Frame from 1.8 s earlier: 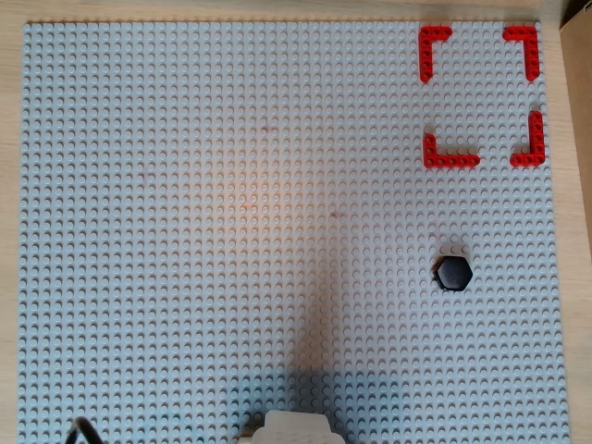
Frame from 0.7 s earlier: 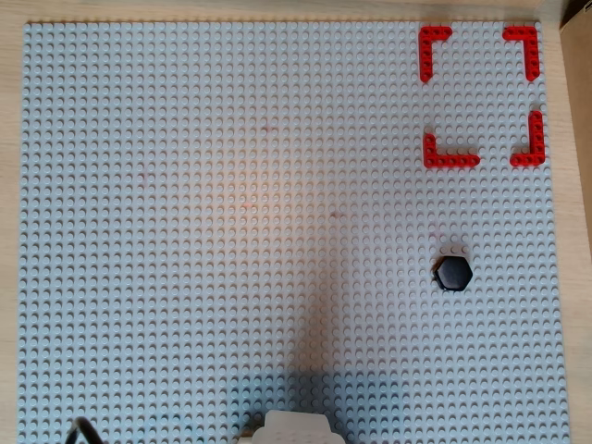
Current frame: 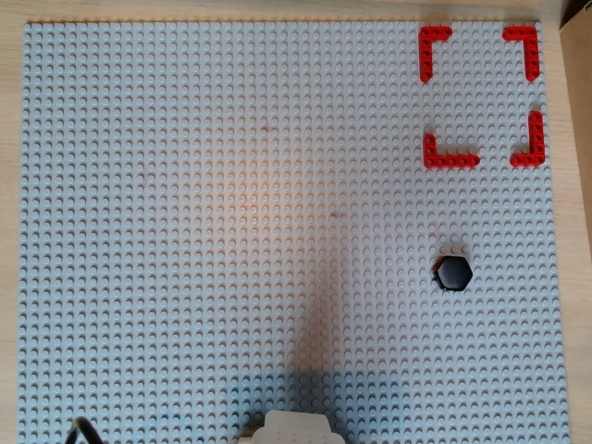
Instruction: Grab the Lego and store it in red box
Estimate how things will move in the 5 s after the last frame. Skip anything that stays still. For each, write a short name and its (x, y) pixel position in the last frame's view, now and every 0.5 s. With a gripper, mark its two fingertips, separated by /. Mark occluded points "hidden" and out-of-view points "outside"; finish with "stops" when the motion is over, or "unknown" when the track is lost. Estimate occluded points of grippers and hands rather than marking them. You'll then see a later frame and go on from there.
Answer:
white robot gripper: outside outside outside outside outside (479, 285)/(516, 309) (465, 278)/(503, 301) (447, 270)/(487, 291) (435, 265)/(478, 285) (436, 257)/(479, 275) (443, 255)/(484, 273)

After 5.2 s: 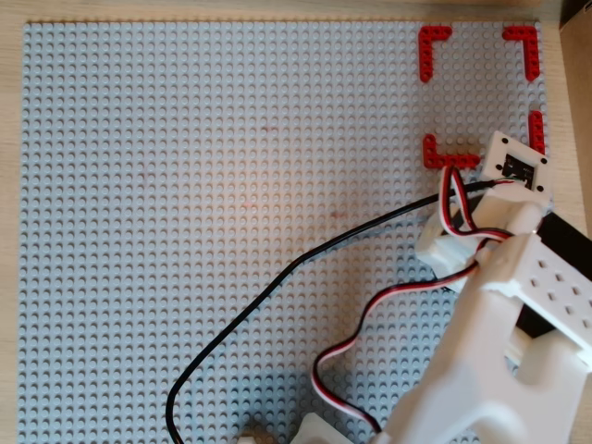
Lego piece with black hexagonal top: (454, 273) (454, 294) hidden hidden hidden hidden hidden hidden hidden hidden hidden
white robot gripper: (447, 257)/(487, 276) (467, 259)/(505, 279) (457, 273)/(495, 293) (446, 287)/(485, 307) (442, 292)/(479, 311) (442, 291)/(475, 309) (449, 287)/(479, 304) (485, 272)/(516, 289) (504, 246)/(537, 263) (462, 185)/(497, 199) (438, 146)/(474, 157)

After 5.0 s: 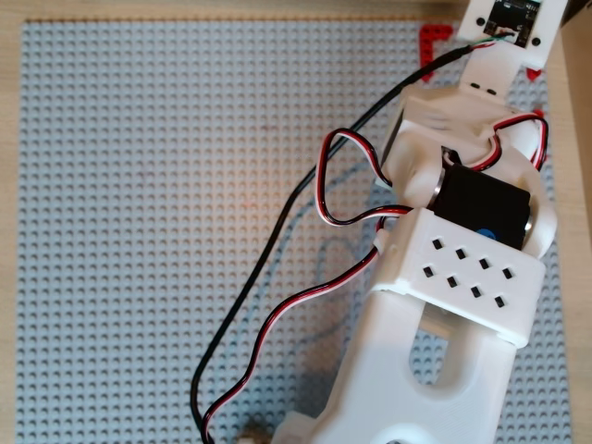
white robot gripper: (438, 146)/(474, 157) (459, 131)/(496, 143) (480, 115)/(518, 130) (500, 113)/(540, 129) (520, 121)/(560, 137) (414, 266)/(449, 276) (331, 375)/(363, 379) outside outside outside outside

